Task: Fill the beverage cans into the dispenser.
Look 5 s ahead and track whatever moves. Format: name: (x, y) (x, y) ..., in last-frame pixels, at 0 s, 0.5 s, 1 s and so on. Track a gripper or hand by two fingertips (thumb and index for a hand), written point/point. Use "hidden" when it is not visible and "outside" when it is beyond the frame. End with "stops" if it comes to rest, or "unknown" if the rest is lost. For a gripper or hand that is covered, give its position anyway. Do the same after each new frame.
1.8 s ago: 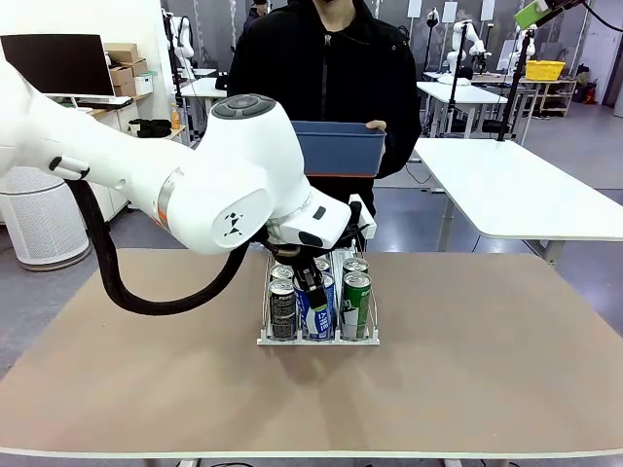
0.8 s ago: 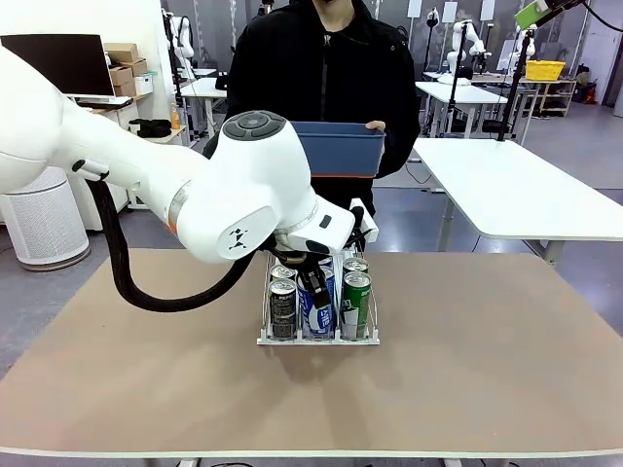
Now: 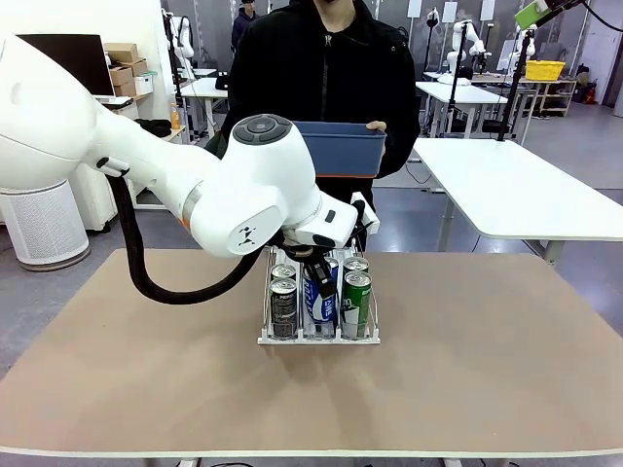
blue Pocari Sweat can: (320, 291) (321, 290) (321, 296) (320, 301) stops
robot's left gripper: (329, 296)/(319, 274) (335, 299)/(325, 279) (333, 299)/(323, 279) (330, 308)/(320, 290) (332, 311)/(320, 287) (336, 299)/(318, 270) (337, 276)/(317, 245) (336, 275)/(316, 242) (337, 276)/(317, 243) (337, 275)/(317, 243) (337, 263)/(316, 233)

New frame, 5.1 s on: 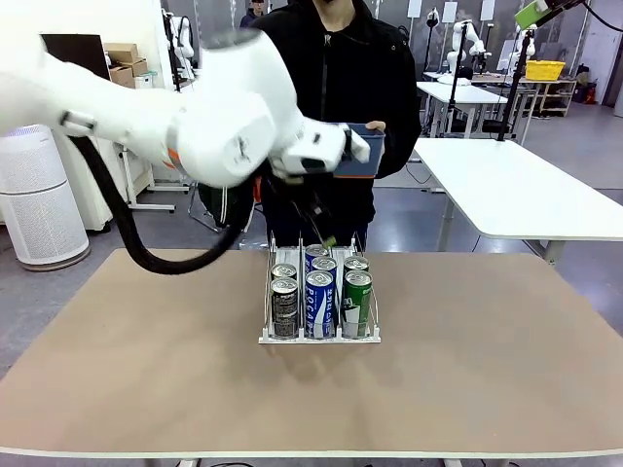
hand on the left: outside (264, 121)/(265, 165) (264, 121)/(265, 165) (265, 120)/(265, 165) (264, 119)/(265, 164) (264, 120)/(265, 164) (265, 121)/(266, 165) (273, 121)/(277, 153) (292, 119)/(304, 124) (300, 132)/(312, 136) (301, 133)/(312, 139)
robot's left gripper: (333, 251)/(312, 221) (258, 159)/(242, 132) (199, 56)/(176, 36) (191, 16)/outside (192, 15)/outside (194, 13)/outside (206, 5)/outside stops

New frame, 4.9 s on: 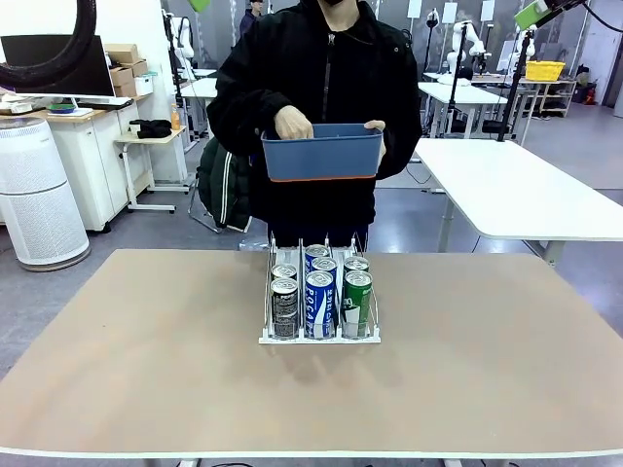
black Pepsi can: hidden (314, 125) (312, 112) (298, 88) (229, 70) (200, 90) (211, 98) (210, 101) stops
hand on the left: (300, 136)/(311, 141) (303, 122)/(312, 133) (302, 105)/(311, 117) (288, 85)/(298, 94) (220, 71)/(226, 82) (221, 92)/(194, 104) (233, 101)/(206, 114) (232, 103)/(206, 116) stops
robot's left gripper: (203, 8)/outside (203, 8)/outside (203, 8)/outside (203, 8)/outside (203, 8)/outside (203, 8)/outside (203, 8)/outside (202, 7)/outside (185, 22)/outside (195, 55)/(173, 32) (202, 78)/(182, 57)

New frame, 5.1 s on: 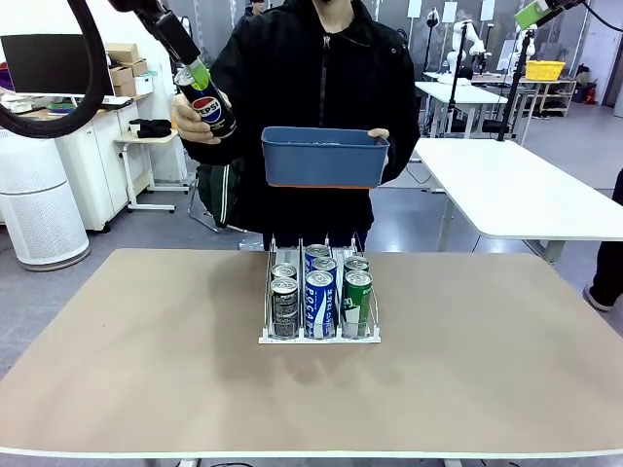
hand on the left: (230, 103)/(201, 118) (229, 103)/(200, 117) (228, 102)/(198, 117) (227, 104)/(197, 119) (227, 105)/(197, 119) (226, 107)/(196, 121) (225, 109)/(195, 124) (225, 109)/(195, 124) (228, 103)/(182, 122) (231, 97)/(170, 121) (225, 97)/(162, 126)
robot's left gripper: (204, 81)/(184, 60) (209, 96)/(189, 75) (211, 103)/(190, 84) (212, 103)/(192, 84) (209, 101)/(207, 98) (209, 102)/(205, 98) (211, 108)/(199, 96) stops

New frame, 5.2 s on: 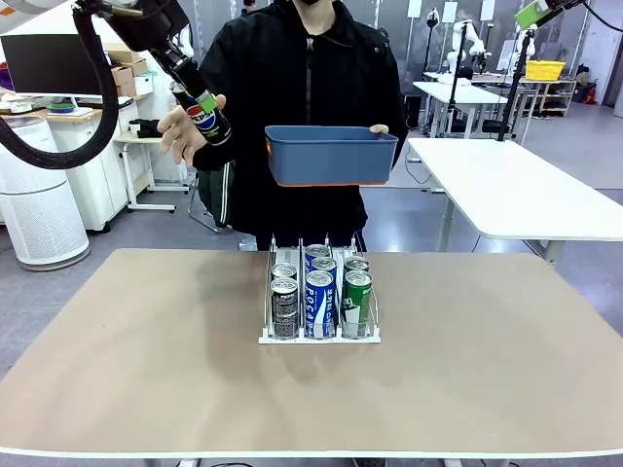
black Pepsi can: (201, 110) (201, 110) (201, 112) (231, 139) (261, 162) (267, 172) (276, 188) (289, 235) (287, 283) (285, 290) (287, 295)
hand on the left: (222, 98)/(160, 129) (262, 120)/(270, 175) (268, 122)/(265, 166) (270, 122)/(267, 166) outside outside outside outside (271, 120)/(270, 160) (271, 121)/(271, 161) (272, 120)/(273, 165)
robot's left gripper: (212, 109)/(200, 97) (212, 109)/(199, 97) (212, 112)/(200, 100) (238, 135)/(226, 123) (280, 169)/(269, 154) (279, 169)/(268, 154) (293, 186)/(279, 170) (309, 238)/(291, 218) (298, 294)/(279, 273) (300, 295)/(281, 274) (302, 299)/(283, 280)

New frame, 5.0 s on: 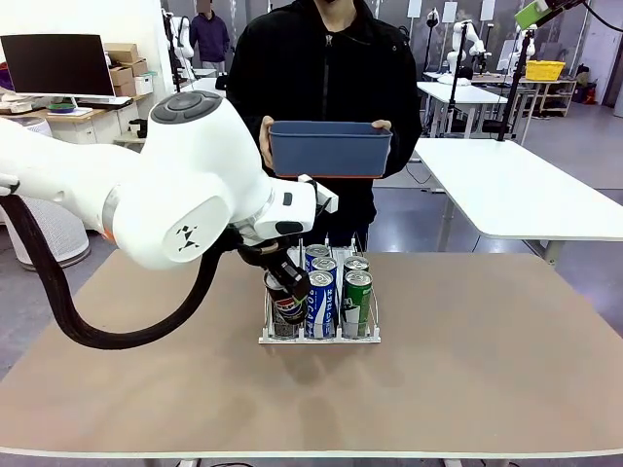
black Pepsi can: (287, 295) (285, 302) (278, 306) (277, 303) (280, 300) (283, 297) (283, 301) (283, 305) stops
black soda can: (284, 308) (284, 304) (285, 295) (286, 290) (286, 285) (286, 280) (286, 279) hidden hidden (284, 290) (284, 290)
robot's left gripper: (302, 299)/(283, 280) (300, 308)/(282, 290) (293, 311)/(275, 294) (291, 307)/(273, 290) (294, 298)/(276, 282) (295, 299)/(278, 285) (298, 305)/(280, 290) (295, 308)/(277, 295) (303, 309)/(278, 292) (304, 292)/(273, 271) (304, 293)/(274, 272)

